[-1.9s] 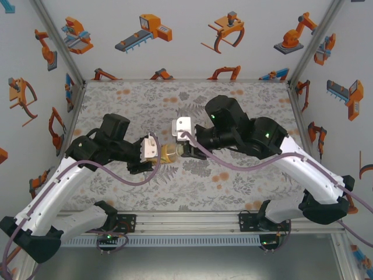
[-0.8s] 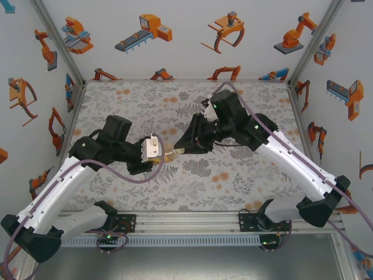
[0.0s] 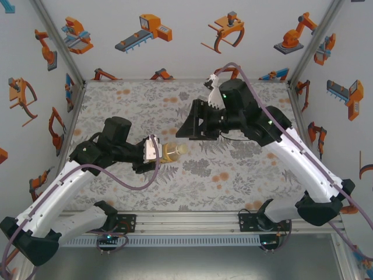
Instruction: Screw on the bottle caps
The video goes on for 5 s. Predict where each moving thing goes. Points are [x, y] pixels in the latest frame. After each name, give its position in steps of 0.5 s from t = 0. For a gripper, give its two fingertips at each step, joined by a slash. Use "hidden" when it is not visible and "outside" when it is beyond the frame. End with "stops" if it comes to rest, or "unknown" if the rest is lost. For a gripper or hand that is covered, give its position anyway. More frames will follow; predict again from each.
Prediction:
robot's right gripper: [180, 121]/[190, 125] [185, 134]/[188, 121] [179, 156]/[176, 139] [177, 155]/[175, 143] [174, 149]/[175, 140] [175, 134]/[181, 135] [174, 130]/[185, 134] [180, 133]/[188, 120] [180, 149]/[178, 134] [175, 153]/[173, 140] [173, 148]/[172, 139]

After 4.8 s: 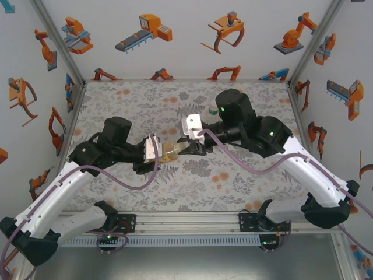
yellow-labelled plastic bottle: [166, 152] [167, 150] [168, 149] [170, 142] [169, 145] [169, 146] [169, 146] [170, 144] [172, 142] [171, 142] [169, 146]
pale yellow bottle cap: [181, 148] [182, 144] [182, 141] [183, 136] [182, 138] [182, 140] [182, 140] [182, 138] [183, 136] [183, 136] [182, 139]
robot's left gripper: [165, 152]/[166, 166] [163, 150]/[164, 163] [163, 148]/[165, 160] [169, 141]/[171, 154] [168, 144]/[169, 157] [167, 146]/[169, 159] [167, 147]/[169, 160] [168, 143]/[171, 155] [169, 140]/[172, 152] [172, 141]/[174, 154] [169, 147]/[171, 160]
robot's right gripper: [174, 151]/[173, 141] [172, 135]/[176, 130] [183, 127]/[188, 131] [183, 122]/[194, 120] [182, 142]/[183, 123] [179, 145]/[177, 132] [177, 140]/[177, 131] [185, 121]/[190, 122] [184, 117]/[191, 120] [183, 123]/[191, 112] [180, 142]/[179, 127]

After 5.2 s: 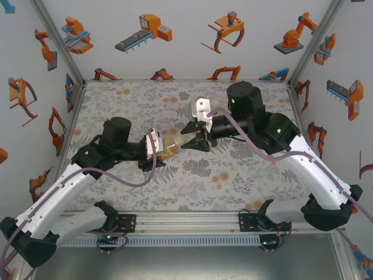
robot's right gripper: [178, 142]/[177, 129] [178, 140]/[177, 128] [177, 140]/[177, 130] [177, 141]/[176, 130] [176, 140]/[176, 130] [178, 134]/[180, 127] [190, 124]/[195, 127] [185, 123]/[195, 122] [182, 142]/[182, 125] [180, 144]/[179, 132] [179, 142]/[179, 133]

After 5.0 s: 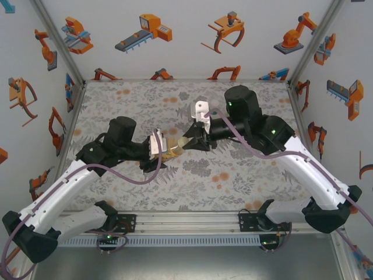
yellow-labelled plastic bottle: [170, 149] [173, 146] [175, 143] [174, 142] [172, 147] [171, 149] [170, 150] [170, 150] [169, 148] [172, 144] [184, 135]
pale yellow bottle cap: [183, 142] [185, 140] [187, 138] [186, 136] [185, 141] [184, 144] [183, 145] [182, 144] [183, 139] [186, 135] [195, 121]
robot's left gripper: [170, 150]/[171, 163] [174, 149]/[175, 160] [174, 146]/[176, 157] [174, 143]/[175, 155] [172, 149]/[172, 162] [171, 150]/[172, 163] [170, 152]/[171, 164] [169, 151]/[170, 163] [165, 146]/[168, 158] [166, 142]/[170, 156] [165, 139]/[170, 156]
robot's right gripper: [179, 142]/[179, 133] [189, 126]/[194, 128] [189, 122]/[198, 131] [190, 116]/[200, 115] [186, 140]/[186, 125] [180, 148]/[178, 134] [178, 147]/[177, 136] [176, 141]/[177, 132] [185, 127]/[190, 130] [190, 124]/[194, 128] [196, 109]/[203, 111]

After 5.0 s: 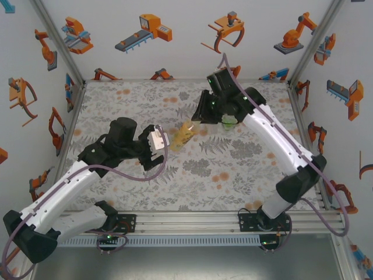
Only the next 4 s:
yellow-labelled plastic bottle: [184, 135] [189, 120] [193, 119] stops
pale yellow bottle cap: [195, 121] [193, 105] stops
robot's left gripper: [165, 139]/[170, 156] [160, 141]/[167, 157] [155, 143]/[163, 159] [155, 143]/[163, 159] [154, 142]/[163, 158] [149, 129]/[164, 146] [119, 126]/[139, 132] [108, 134]/[128, 134] [107, 130]/[127, 129]
robot's right gripper: [196, 109]/[203, 111] [188, 94]/[194, 93] [188, 96]/[194, 94] [187, 96]/[194, 94] [185, 92]/[198, 88] [210, 91]/[234, 83] [243, 123]/[266, 121] [249, 142]/[270, 143] [252, 130]/[272, 132]

